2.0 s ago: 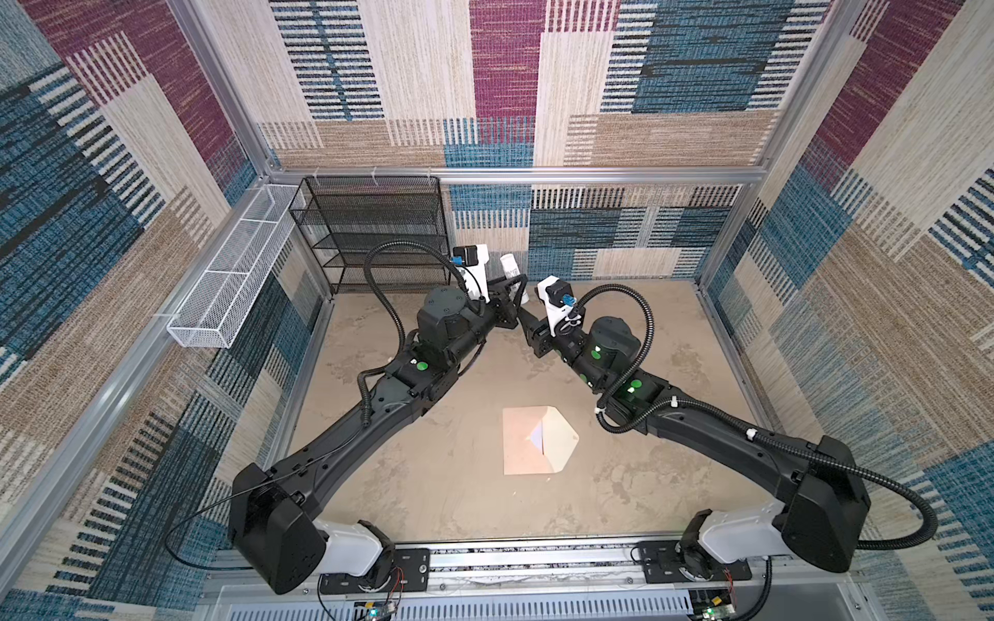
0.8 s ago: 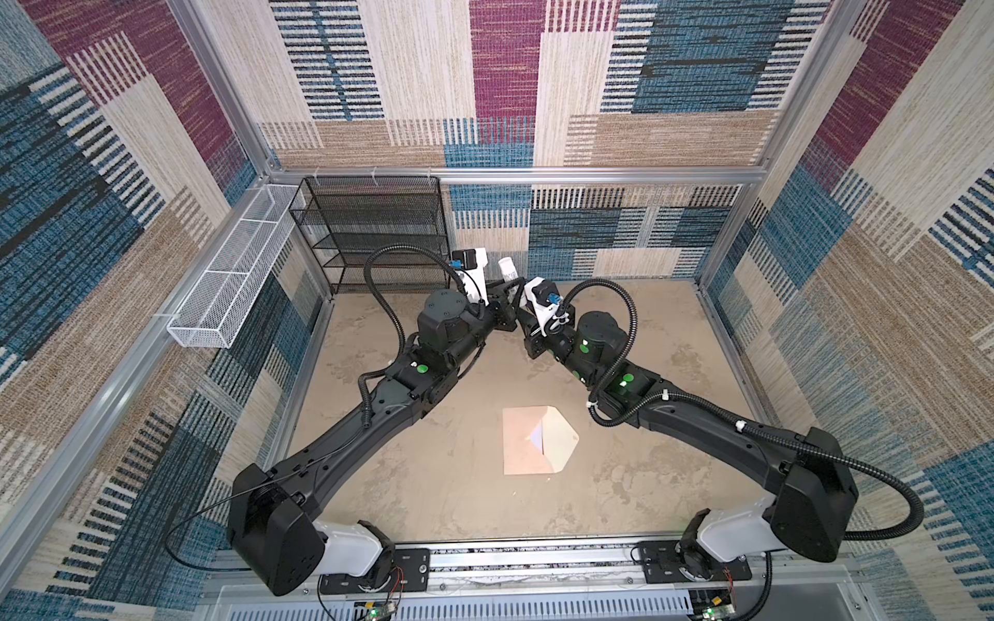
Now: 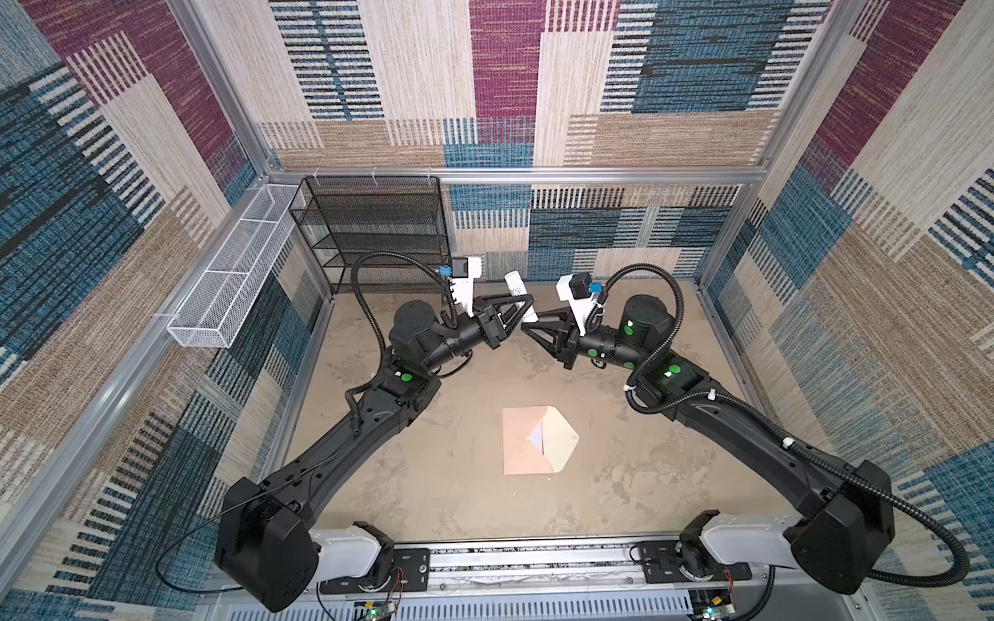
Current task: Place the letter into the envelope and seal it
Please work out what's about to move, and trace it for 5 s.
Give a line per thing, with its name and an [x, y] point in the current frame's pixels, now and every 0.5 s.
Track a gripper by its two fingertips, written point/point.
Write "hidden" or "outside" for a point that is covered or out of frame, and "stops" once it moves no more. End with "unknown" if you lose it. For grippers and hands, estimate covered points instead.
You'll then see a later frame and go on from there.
white glue stick: [522, 297] [525, 310] [506, 278] [513, 281] [513, 281] [513, 281] [513, 281] [515, 285] [518, 290] [516, 277] [521, 277]
robot's left gripper: [527, 297]/[531, 299] [530, 310]/[534, 313] [509, 276]/[517, 276] [511, 279]/[520, 279] [512, 279]/[520, 278] [512, 281]/[520, 280] [513, 281]/[521, 281] [525, 286]/[527, 288] [532, 303]/[534, 306] [518, 276]/[524, 276] [525, 274]/[531, 273]
robot's right gripper: [523, 323]/[528, 316] [530, 340]/[531, 327] [503, 342]/[518, 323] [509, 306]/[529, 292] [510, 301]/[523, 292] [511, 303]/[521, 296] [509, 305]/[518, 298] [514, 314]/[517, 307] [515, 343]/[514, 327] [514, 348]/[528, 326] [523, 309]/[541, 294]

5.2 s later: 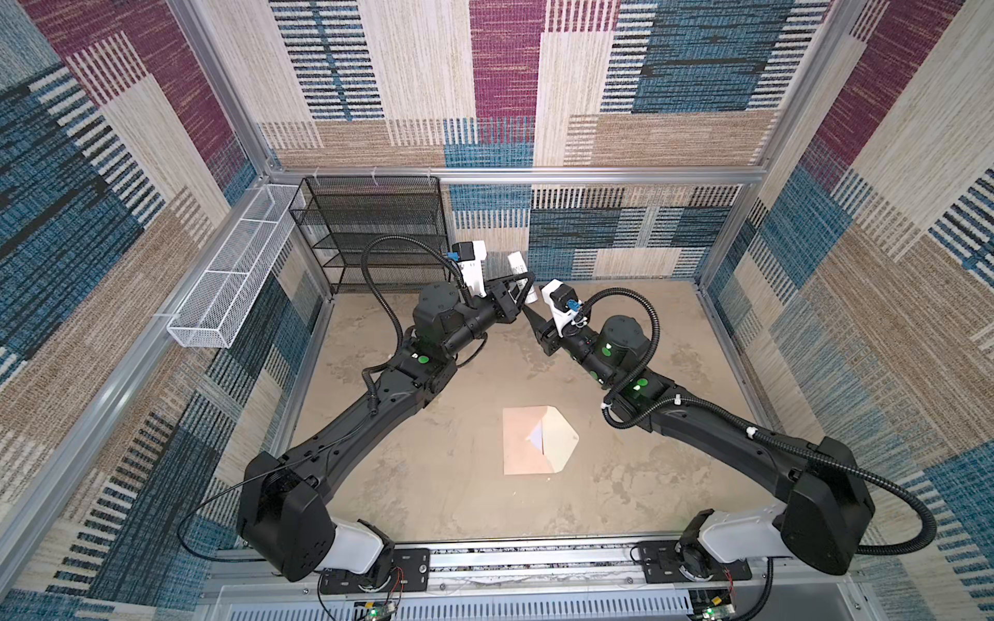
white glue stick: [523, 278] [523, 278] [522, 279] [520, 280] [521, 286] [523, 301] [520, 299] [518, 292] [519, 297] [523, 297] [527, 297]
robot's left gripper: [526, 276]/[532, 275] [526, 277]/[533, 276] [525, 278]/[532, 278] [523, 278]/[531, 278] [524, 285]/[530, 286] [528, 300]/[532, 303] [521, 288]/[525, 287] [522, 294]/[527, 290] [526, 303]/[530, 297] stops
robot's right gripper: [522, 304]/[540, 289] [521, 300]/[533, 289] [522, 300]/[531, 292] [518, 300]/[527, 293] [519, 310]/[525, 303] [525, 330]/[525, 324] [532, 358]/[539, 336] [526, 324]/[552, 300] [519, 313]/[542, 294] [519, 313]/[538, 299] [523, 302]/[531, 297]

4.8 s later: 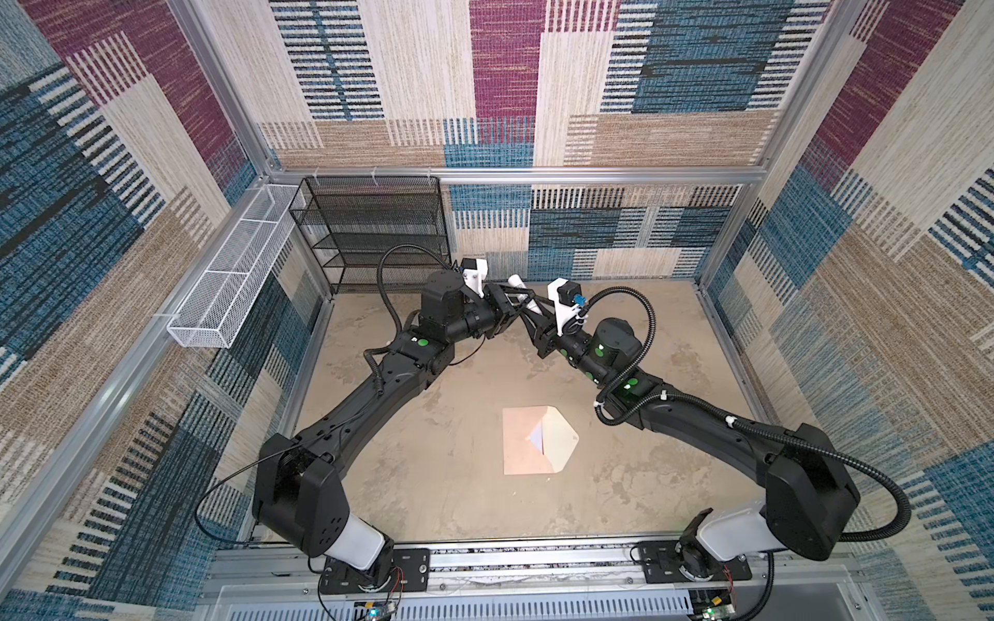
white glue stick: [527, 297] [533, 294] [552, 294] [542, 346] [544, 402] [537, 417] [531, 429] stops
robot's left gripper: [532, 302]/[536, 296] [536, 307]/[543, 295] [490, 323]/[507, 310] [494, 400]/[496, 399] [508, 430]/[509, 429] [517, 430]/[517, 430] stops
robot's right gripper: [519, 306]/[532, 298] [524, 301]/[533, 296] [550, 293]/[559, 289] [539, 358]/[548, 356] [536, 407]/[546, 405] [534, 427]/[543, 424] [525, 430]/[534, 426] stops

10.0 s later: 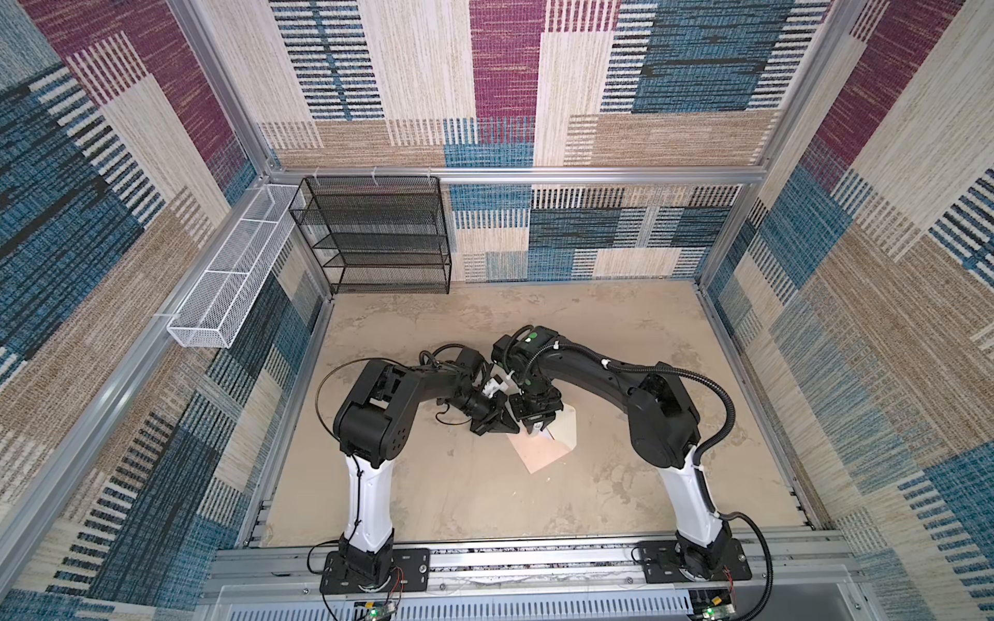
white glue stick: [537, 422] [537, 407] [545, 405] [541, 409] [538, 411] [542, 410] [546, 381] [561, 352] [572, 332] [569, 318] [567, 316]
peach envelope: [540, 436] [534, 418] [534, 418] [534, 418] [534, 419] [534, 419] [530, 413] stops
robot's left gripper: [517, 432]/[517, 432] [518, 431]/[518, 430] [518, 430]/[518, 430] [518, 429]/[518, 429] [518, 429]/[518, 429] [518, 429]/[518, 429] [519, 427]/[519, 427] [515, 414]/[519, 411] [518, 357]/[531, 346] [551, 312]/[562, 297] [566, 307]/[570, 300]
robot's right gripper: [533, 432]/[543, 429] [530, 414]/[540, 412] [535, 413]/[545, 411] [530, 417]/[539, 415] [531, 418]/[541, 416] [537, 417]/[546, 415] [530, 387]/[540, 385] [544, 364]/[553, 363] [570, 338]/[578, 338] [562, 316]/[569, 316] [557, 317]/[564, 317]

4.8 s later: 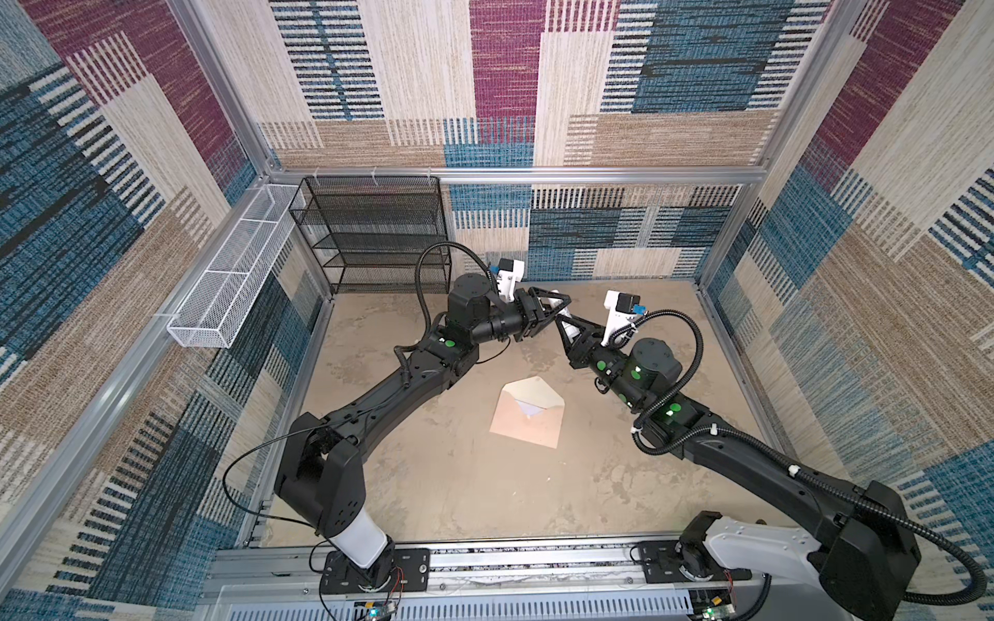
white glue stick: [567, 317] [567, 315] [519, 309] [478, 357] [467, 380] [469, 379] [473, 377] [480, 404] [488, 430] [491, 452] [493, 464]
peach envelope: [528, 413] [528, 413] [528, 413] [528, 413] [528, 413] [530, 422] [529, 441] [526, 449] [522, 456] stops
robot's left gripper: [562, 308]/[569, 299] [569, 304]/[571, 301] [521, 300]/[525, 295] [478, 347]/[485, 342] [465, 369]/[471, 364] [467, 367]/[473, 363] [471, 365]/[478, 360] [476, 369]/[483, 364] [492, 423]/[497, 418] [496, 447]/[501, 443] [496, 461]/[502, 456]
robot's right gripper: [558, 317]/[565, 317] [557, 317]/[564, 317] [554, 344]/[580, 339] [521, 334]/[533, 330] [519, 363]/[524, 362] [535, 384]/[540, 383] [553, 411]/[558, 410] [555, 432]/[564, 432] [551, 426]/[562, 427] [551, 441]/[569, 444] [549, 443]/[568, 447]

